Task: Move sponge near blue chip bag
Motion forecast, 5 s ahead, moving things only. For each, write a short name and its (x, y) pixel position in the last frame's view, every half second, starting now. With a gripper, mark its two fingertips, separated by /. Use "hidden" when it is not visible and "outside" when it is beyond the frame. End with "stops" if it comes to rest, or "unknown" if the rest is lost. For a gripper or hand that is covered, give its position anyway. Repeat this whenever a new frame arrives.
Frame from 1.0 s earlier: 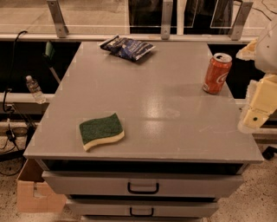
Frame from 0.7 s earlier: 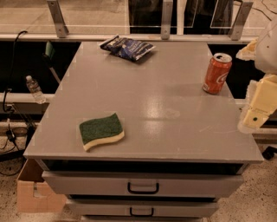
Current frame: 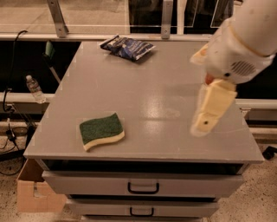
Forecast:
green and yellow sponge: (102, 131) (102, 131) (102, 131) (102, 131) (102, 131) (102, 131) (101, 129) (104, 124) (111, 110) (109, 93) (110, 92)
robot gripper: (197, 133)/(192, 60) (162, 138)/(159, 73) (127, 144)/(125, 85) (105, 151)/(104, 98) (106, 150)/(104, 108) (106, 144)/(104, 114) (105, 140)/(103, 114) (107, 135)/(105, 109) (114, 122)/(113, 96) (112, 106)/(111, 79) (113, 105)/(113, 78)

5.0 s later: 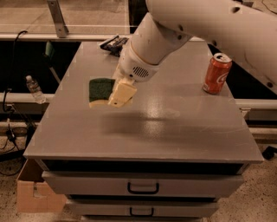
green and yellow sponge: (110, 92) (119, 72) (125, 54) (130, 46) (136, 49) (141, 56) (147, 61) (149, 63) (151, 62) (150, 63) (150, 64)
robot gripper: (113, 105)/(113, 78) (122, 84)/(122, 59) (127, 66)/(128, 44) (130, 57)/(132, 37) (135, 59)/(138, 39) (141, 65)/(143, 46) (146, 70)/(148, 51) (149, 72)/(150, 52) (150, 71)/(152, 51) (148, 77)/(153, 44) (149, 78)/(155, 44)

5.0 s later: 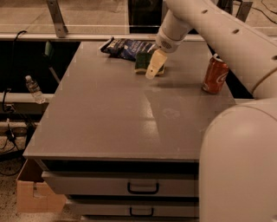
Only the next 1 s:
robot gripper: (149, 78)/(155, 44) (165, 70)/(174, 33) (186, 57)/(202, 13)

